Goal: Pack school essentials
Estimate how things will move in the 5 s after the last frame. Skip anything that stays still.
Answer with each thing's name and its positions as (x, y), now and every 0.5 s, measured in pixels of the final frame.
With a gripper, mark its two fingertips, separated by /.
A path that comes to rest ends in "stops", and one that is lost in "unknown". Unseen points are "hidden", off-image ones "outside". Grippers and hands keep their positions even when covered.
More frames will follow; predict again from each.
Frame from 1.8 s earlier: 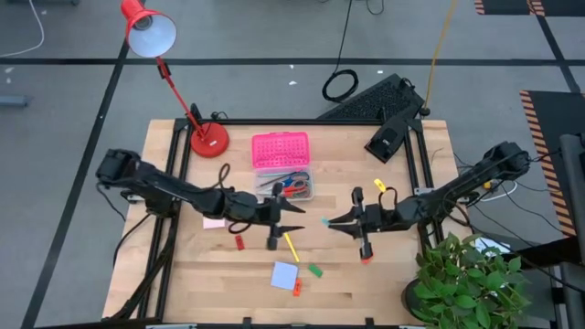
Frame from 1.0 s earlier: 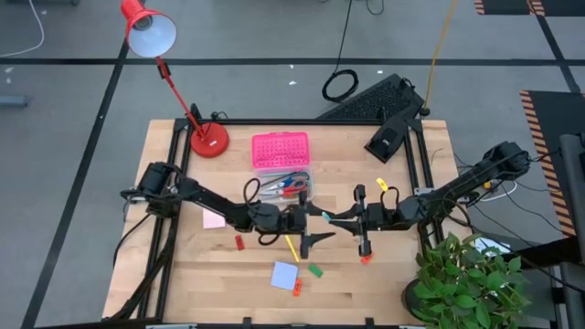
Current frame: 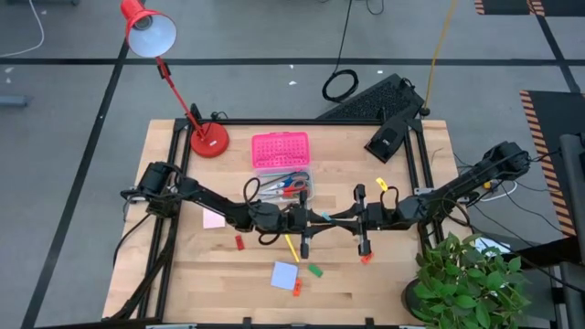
teal pen: (325, 217) (324, 216) (324, 215) (309, 208) hidden hidden hidden hidden hidden hidden (279, 173)
robot's left gripper: (336, 222)/(336, 224) (336, 218)/(336, 227) (338, 222)/(338, 224) (328, 217)/(328, 219) (288, 176)/(289, 178) (278, 172)/(279, 174) (277, 178)/(277, 180) (273, 175)/(275, 181) (277, 182)/(279, 188) (281, 214)/(282, 223) (287, 236)/(282, 250)
robot's right gripper: (329, 220)/(329, 219) (329, 220)/(329, 218) (329, 219)/(329, 218) (330, 220)/(331, 207) stops

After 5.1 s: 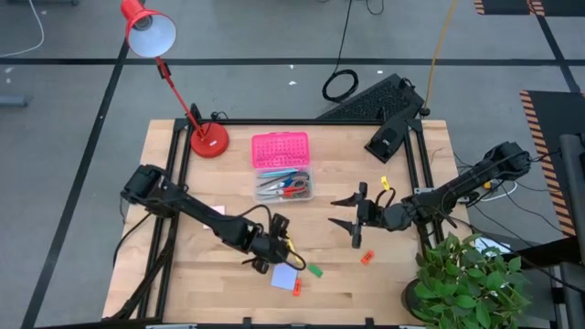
yellow pen: (290, 243) (290, 243) hidden hidden hidden hidden hidden (294, 217) (296, 218) (297, 219) (305, 221)
robot's left gripper: (289, 238)/(283, 250) (295, 246)/(288, 253) (291, 242)/(287, 246) (291, 240)/(290, 242) (287, 235)/(286, 236) (287, 218)/(286, 220) (290, 215)/(289, 217) (292, 216)/(291, 218) (293, 216)/(293, 219) (292, 203)/(292, 217) (276, 192)/(278, 205)
robot's right gripper: (328, 218)/(331, 204) (329, 218)/(331, 204) (329, 219)/(331, 204) (329, 219)/(331, 204) (331, 214)/(334, 200) (330, 214)/(333, 200) (308, 229)/(311, 214) (304, 225)/(306, 217) (305, 222)/(305, 221) (308, 221)/(308, 220) (323, 228)/(324, 226)

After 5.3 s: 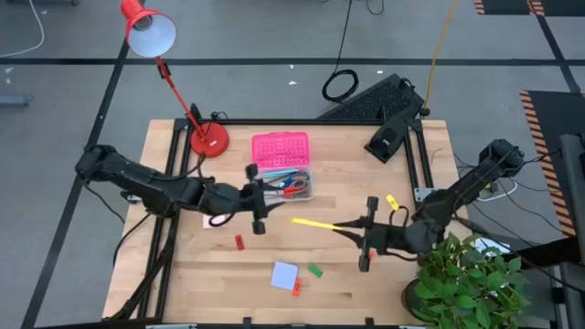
yellow pen: (316, 224) (322, 229) (323, 224) (324, 219) (331, 236) (337, 252) (334, 249) (333, 245) (334, 243) (331, 231) (300, 185)
robot's left gripper: (285, 190)/(287, 201) (298, 207)/(296, 219) (312, 207)/(312, 225) (318, 212)/(317, 230) (325, 224)/(323, 241) (345, 243)/(342, 261) (344, 248)/(342, 258) (344, 243)/(343, 254) (343, 247)/(343, 252) (348, 238)/(348, 242) (308, 178)/(308, 181)
robot's right gripper: (334, 228)/(334, 226) (342, 233)/(342, 231) (342, 227)/(343, 225) (343, 225)/(344, 223) (354, 238)/(354, 235) (358, 249)/(358, 247) (356, 247)/(355, 244) (354, 245)/(354, 242) (356, 248)/(355, 243) (354, 243)/(356, 221) (358, 215)/(366, 197)

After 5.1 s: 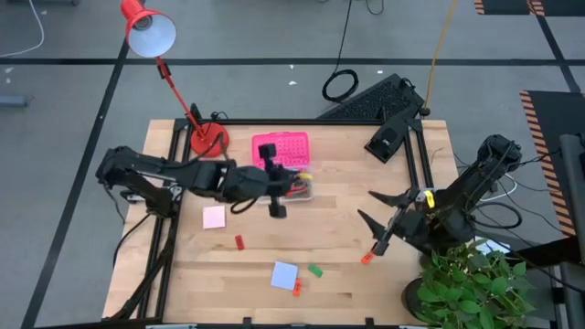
yellow pen: (293, 175) (279, 160) (274, 170) (275, 171) (278, 174) stops
robot's left gripper: (300, 171)/(301, 174) (281, 162)/(281, 164) (276, 173)/(277, 176) (276, 175)/(276, 177) (276, 177)/(276, 179) (272, 171)/(274, 179) (271, 179)/(273, 189) (252, 223)/(251, 234) (239, 236)/(233, 245) (239, 239)/(232, 246) (243, 234)/(234, 242)
robot's right gripper: (359, 210)/(369, 193) (359, 209)/(370, 192) (356, 206)/(368, 190) (354, 208)/(360, 197) (328, 217)/(329, 212) (326, 219)/(327, 215) (327, 221)/(327, 217) stops

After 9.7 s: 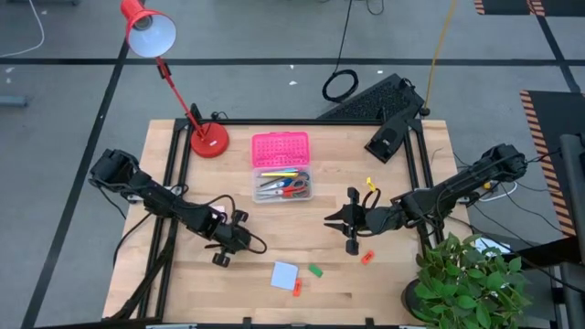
red eraser: hidden (265, 230) (276, 204) (269, 190) (266, 191) stops
robot's left gripper: (245, 240)/(243, 246) (268, 229)/(266, 236) (277, 199)/(276, 206) (269, 186)/(269, 193) stops
robot's right gripper: (324, 224)/(324, 220) (324, 224)/(324, 220) (324, 223)/(325, 220) (325, 224)/(325, 220) (325, 223)/(325, 220) (325, 224)/(325, 220) (324, 225)/(325, 221) (313, 249)/(313, 245) (307, 269)/(307, 263) (308, 273)/(310, 257) (312, 279)/(314, 264)

